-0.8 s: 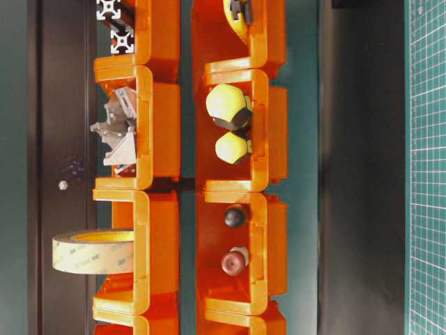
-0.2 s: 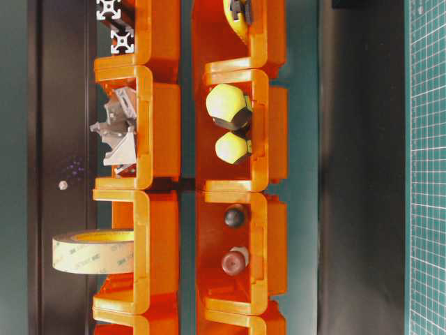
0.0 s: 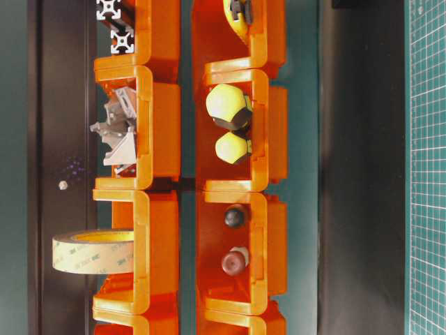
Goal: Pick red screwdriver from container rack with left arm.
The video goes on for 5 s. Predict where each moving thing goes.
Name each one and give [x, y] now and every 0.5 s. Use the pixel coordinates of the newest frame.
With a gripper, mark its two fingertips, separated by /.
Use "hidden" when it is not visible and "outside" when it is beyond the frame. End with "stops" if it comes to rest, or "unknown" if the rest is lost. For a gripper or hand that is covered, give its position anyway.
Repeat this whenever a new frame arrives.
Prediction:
red and white screwdriver: [236, 261] [236, 261] [236, 261] [236, 261] [236, 261] [236, 261] [236, 261] [236, 261] [236, 261] [204, 258] [133, 294]
black two-finger gripper: outside outside [183, 265]/[189, 271] [207, 247]/[212, 253] [213, 238]/[234, 245] [209, 242]/[247, 251] [209, 247]/[259, 257] [212, 252]/[267, 262] [222, 253]/[258, 260] [190, 252]/[212, 257] outside

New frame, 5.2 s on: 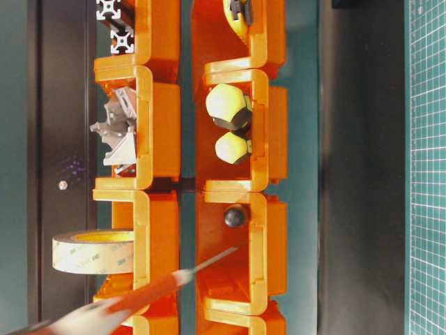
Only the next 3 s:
red and white screwdriver: [103, 315] [223, 241] [343, 167] [373, 148] [439, 154] [443, 127] [443, 133]
black two-finger gripper: outside outside [328, 151]/[367, 169] [320, 144]/[367, 164] [320, 153]/[413, 190] [256, 184]/[326, 206] [105, 283]/[114, 297]

